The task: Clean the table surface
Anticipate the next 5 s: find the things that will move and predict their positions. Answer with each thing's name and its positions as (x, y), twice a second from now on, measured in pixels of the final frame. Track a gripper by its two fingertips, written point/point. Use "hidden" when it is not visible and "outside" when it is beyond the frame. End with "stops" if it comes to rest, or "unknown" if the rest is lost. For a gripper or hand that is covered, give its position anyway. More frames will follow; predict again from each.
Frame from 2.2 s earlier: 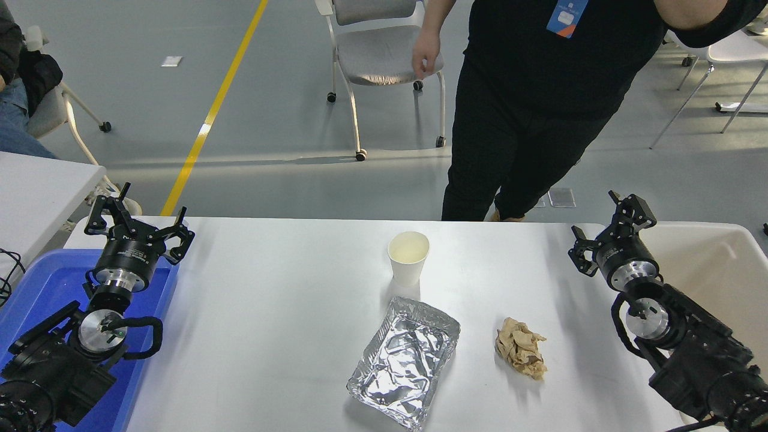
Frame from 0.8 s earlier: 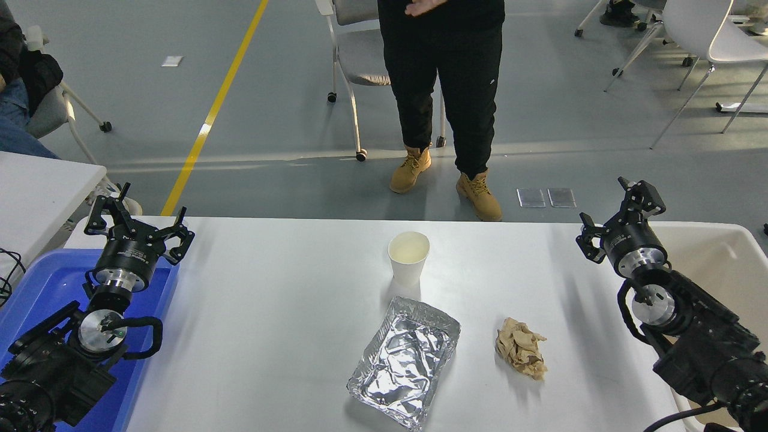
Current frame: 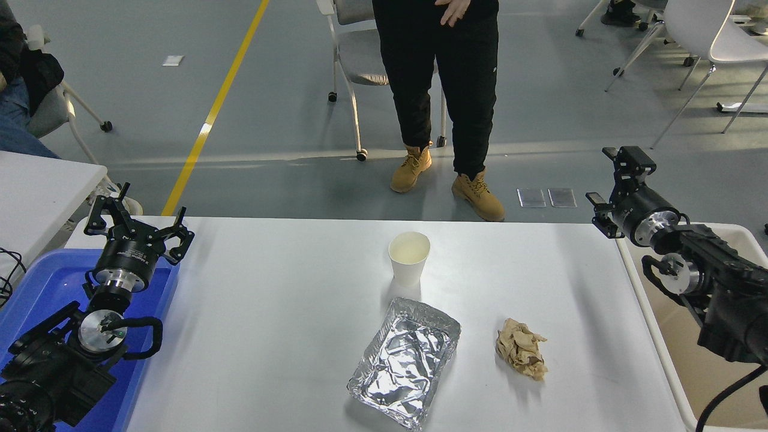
robot's right gripper: (609, 139)/(593, 180) (600, 110)/(605, 153) (551, 129)/(582, 154) (443, 179)/(483, 180) (411, 201)/(450, 198) (424, 217)/(462, 214) (410, 238)/(445, 234) (403, 250)/(438, 247) (404, 240)/(437, 235) (407, 242)/(440, 236) (410, 253)/(442, 247)

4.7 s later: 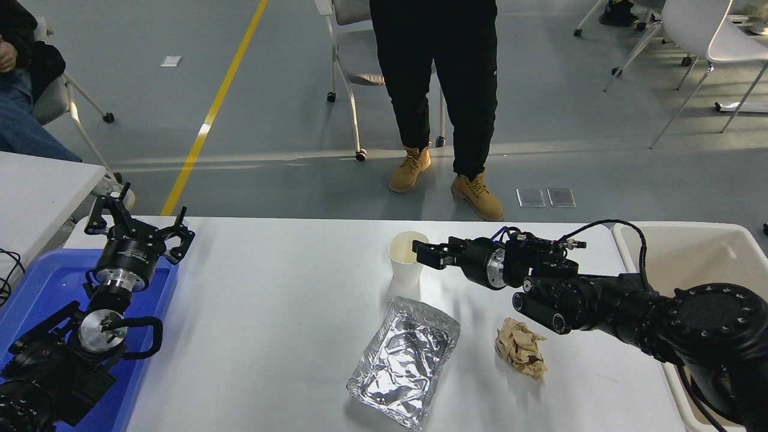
white paper cup: (408, 260) (408, 260) (411, 261) (417, 265) (420, 279) (418, 277) (417, 236) (467, 162) (569, 131) (684, 147) (752, 203)
robot's right gripper: (409, 247)/(441, 241) (410, 255)/(442, 249) (410, 258)/(442, 252) (415, 267)/(439, 261) (428, 280)/(428, 280) (426, 277)/(426, 277) (411, 238)/(411, 238) (439, 163)/(439, 163) (567, 127)/(567, 127) (688, 145)/(688, 145) outside

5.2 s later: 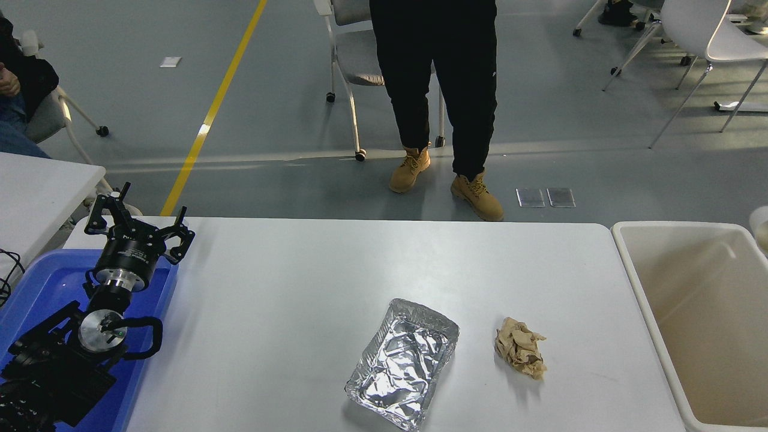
white paper cup: (767, 232) (767, 285) (729, 326) (726, 326) hidden hidden hidden hidden hidden hidden hidden
robot's right gripper: outside outside (739, 330)/(739, 330) (720, 324)/(756, 355) (751, 269)/outside outside outside outside outside/(685, 38) (647, 78)/(600, 117) (635, 126)/(592, 160)

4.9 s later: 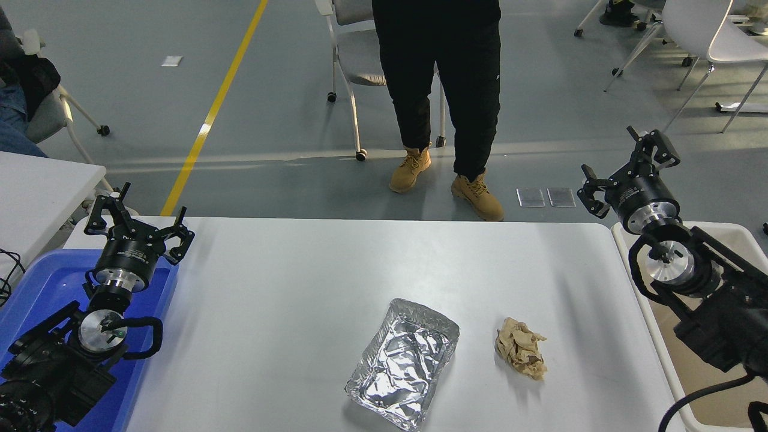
robot's right gripper: (635, 122)/(591, 157) (647, 127)/(603, 162) (698, 99)/(657, 142) (691, 86)/(679, 136) (548, 130)/(579, 151) (457, 228)/(494, 213) (428, 290)/(454, 260) (424, 304)/(449, 277) (417, 311)/(442, 286) (416, 325)/(439, 301) (413, 331)/(427, 316)

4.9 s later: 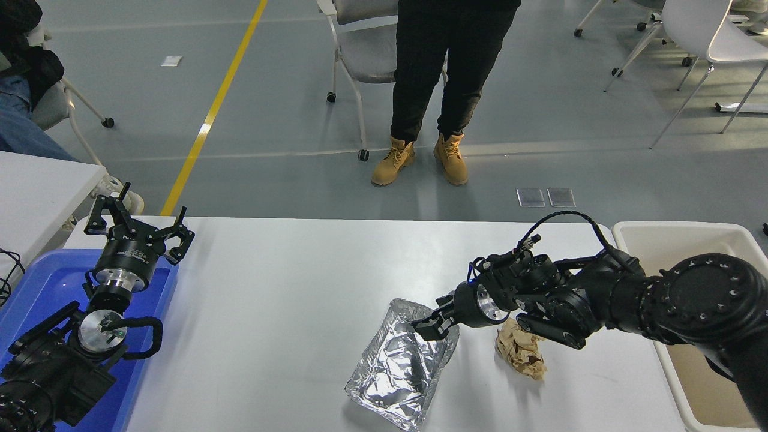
aluminum foil tray: (403, 364) (401, 365) (400, 361) (396, 315) (443, 245) (489, 203) (543, 174) (644, 173) (729, 203) (760, 242) (750, 272)
robot's right gripper: (412, 330)/(429, 312) (420, 333)/(423, 329) (427, 330)/(427, 330) (413, 291)/(413, 291) (473, 224)/(473, 224) (527, 198)/(527, 198) (576, 170)/(576, 170) (704, 174)/(704, 174) outside outside outside

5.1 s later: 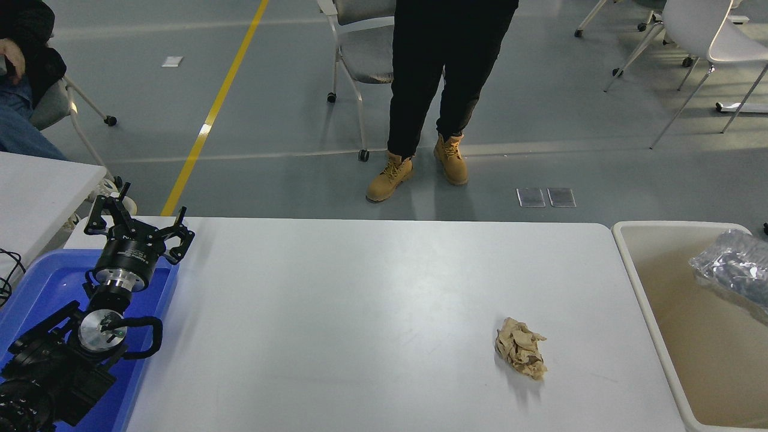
aluminum foil tray: (746, 277) (736, 289) (734, 301) (723, 310) (681, 343) hidden hidden hidden hidden hidden hidden
robot's right gripper: outside outside outside (766, 349)/(766, 349) outside outside outside outside outside/(746, 54) outside/(685, 49) (692, 74)/(637, 111)

